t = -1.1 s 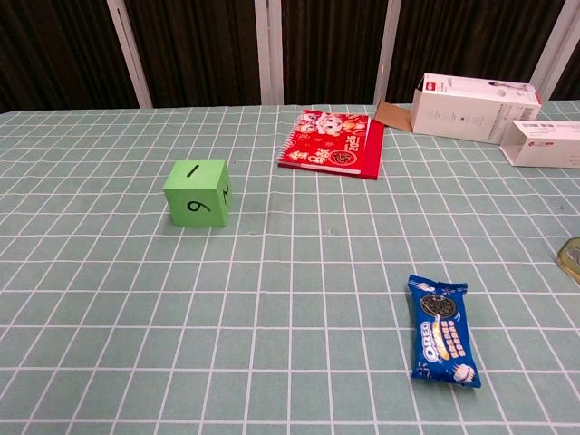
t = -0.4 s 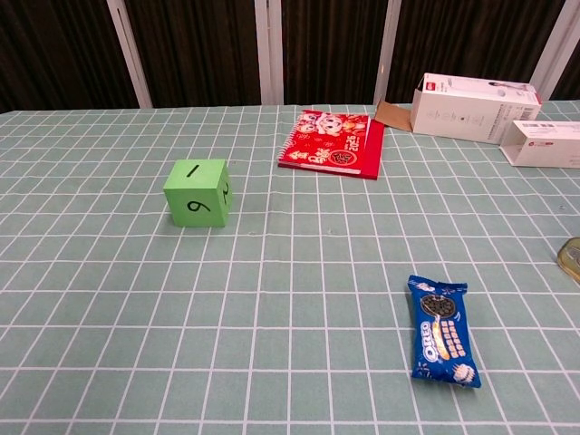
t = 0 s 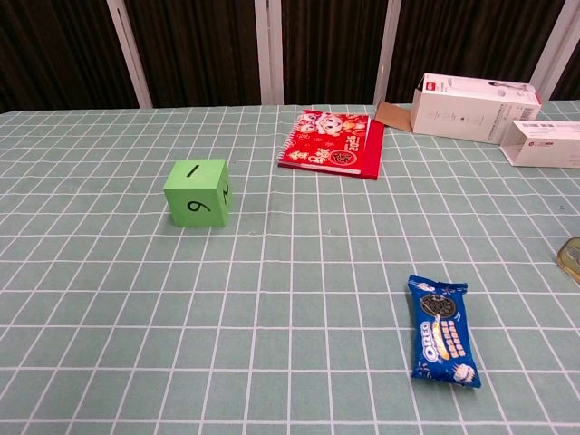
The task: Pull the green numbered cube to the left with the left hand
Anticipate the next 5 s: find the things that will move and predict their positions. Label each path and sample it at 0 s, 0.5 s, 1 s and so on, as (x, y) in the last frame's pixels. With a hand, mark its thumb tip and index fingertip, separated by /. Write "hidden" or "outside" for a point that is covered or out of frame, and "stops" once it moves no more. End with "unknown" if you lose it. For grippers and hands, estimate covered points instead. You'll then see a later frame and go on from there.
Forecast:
green numbered cube: (198, 192) (198, 192) (198, 192) (198, 192) (198, 192) (198, 192) (197, 192) (190, 192) (182, 189) (169, 186) (154, 185)
left robot hand: outside outside (46, 105)/(106, 88) (172, 147)/(211, 140) (200, 162)/(235, 153) (203, 172)/(238, 165) (198, 177)/(232, 172) (188, 180)/(221, 175) (176, 172)/(208, 168) (156, 165)/(187, 158) (131, 161)/(162, 151)

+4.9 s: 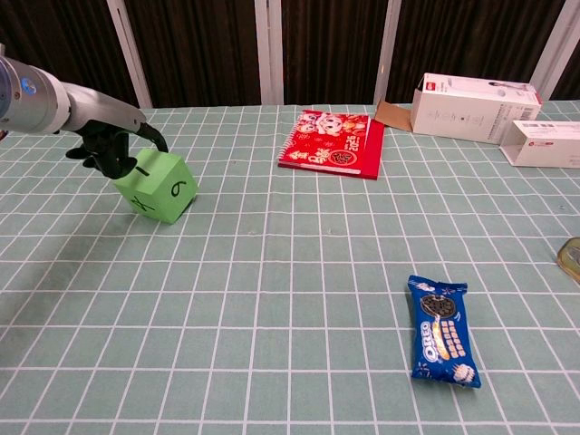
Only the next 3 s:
green numbered cube: (156, 185) (145, 183) (129, 182) (123, 185) (108, 187) (109, 191) (110, 193)
left robot hand: (135, 161)/(166, 151) (115, 161)/(146, 150) (77, 166)/(111, 153) (67, 175)/(101, 160) (40, 189)/(74, 175) (32, 176)/(72, 170) outside

